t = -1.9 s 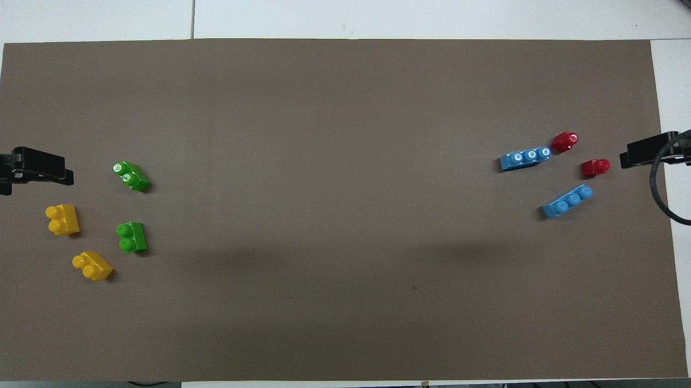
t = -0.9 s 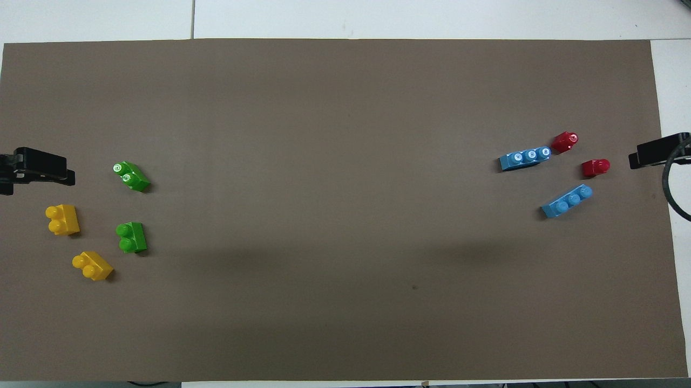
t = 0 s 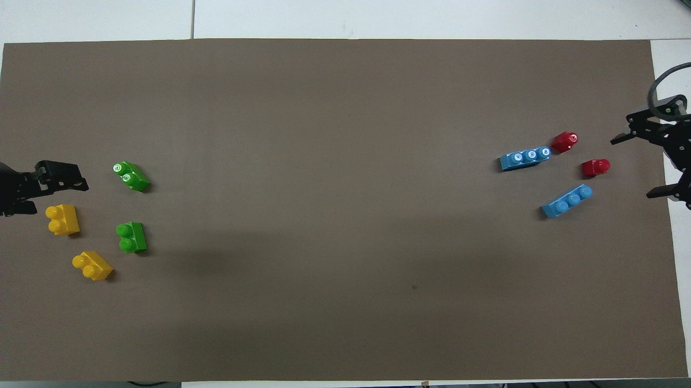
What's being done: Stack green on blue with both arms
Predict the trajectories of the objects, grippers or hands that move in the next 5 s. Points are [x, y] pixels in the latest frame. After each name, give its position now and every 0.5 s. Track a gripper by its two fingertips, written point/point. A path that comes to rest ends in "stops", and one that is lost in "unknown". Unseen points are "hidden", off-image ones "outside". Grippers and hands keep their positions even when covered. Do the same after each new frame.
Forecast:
robot's left gripper: [80, 184]/[31, 206] [79, 180]/[39, 209] [100, 172]/[69, 204] [111, 164]/[84, 196] [126, 153]/[101, 184] [131, 152]/[105, 181] [136, 156]/[111, 185] [134, 158]/[112, 185] [133, 154]/[112, 180] [134, 159]/[118, 177] [131, 163]/[122, 173]
robot's right gripper: [652, 190]/[618, 141] [610, 182]/[591, 134] [580, 169]/[566, 126] [565, 162]/[554, 122] [557, 162]/[546, 123] [549, 169]/[539, 132] [543, 174]/[533, 138] [544, 175]/[535, 139] [546, 173]/[537, 141] [546, 170]/[538, 145] [542, 165]/[538, 150]

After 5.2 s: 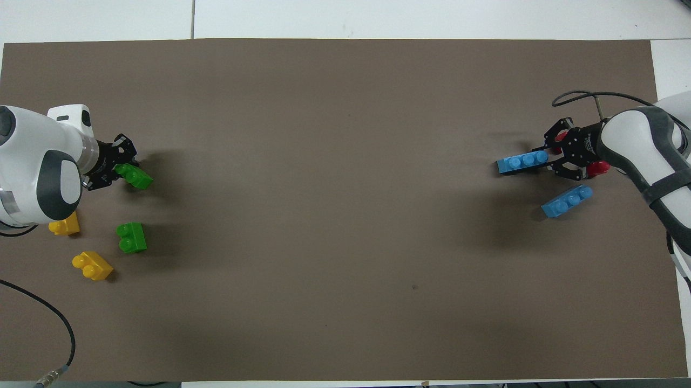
green brick: [134, 176] [127, 175] [129, 174] [144, 174] [186, 174] [226, 179] [302, 189] [334, 186] [345, 186] [350, 188] hidden
long blue brick: [523, 162] [504, 151] [450, 144] [380, 149] [354, 172] [360, 187] [365, 190] stops
robot's left gripper: [132, 162]/[123, 173] [124, 159]/[114, 171] [119, 164]/[110, 178] [136, 163]/[133, 180] [183, 167]/[183, 185] [238, 177]/[238, 194] [291, 183]/[293, 199] [320, 181]/[323, 196] [333, 182]/[336, 196] stops
robot's right gripper: [539, 164]/[535, 151] [524, 158]/[520, 144] [470, 139]/[467, 124] [399, 158]/[398, 143] [377, 184]/[377, 170] [383, 192]/[381, 178] [382, 195]/[381, 181] [383, 198]/[381, 184] stops

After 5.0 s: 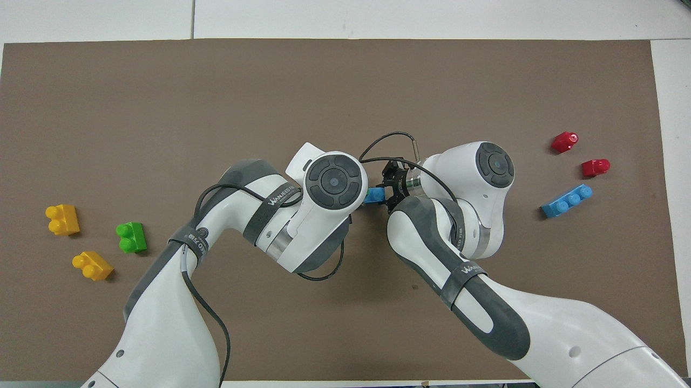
robot's left gripper: [338, 182]/[340, 197] [345, 188]/[347, 202] [345, 189]/[347, 203] [345, 182]/[349, 216] [336, 172]/[334, 210] [298, 148]/[284, 186] [259, 145]/[234, 179] [204, 144]/[168, 175] [141, 152]/[94, 175] [88, 173]/[33, 181] [91, 177]/[38, 180]
robot's right gripper: [384, 201]/[382, 188] [385, 201]/[382, 187] [385, 201]/[382, 187] [385, 201]/[383, 187] [385, 201]/[383, 187] [385, 201]/[383, 187] [387, 208]/[383, 177] [399, 204]/[395, 171] [432, 199]/[427, 166] [460, 176]/[448, 141] [541, 150]/[505, 130]

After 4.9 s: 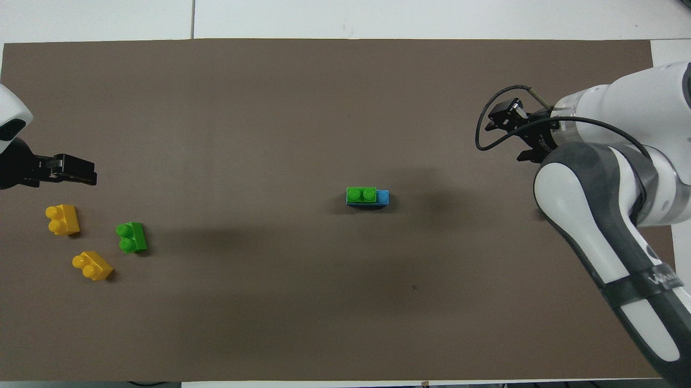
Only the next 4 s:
robot's right gripper: [520, 154]/[491, 127] [587, 155]/[538, 146] [634, 170]/[575, 169] [667, 167]/[607, 169] [670, 164]/[609, 167] [680, 164]/[619, 166] [687, 170]/[625, 171] [686, 176]/[625, 177] [687, 177]/[625, 175]

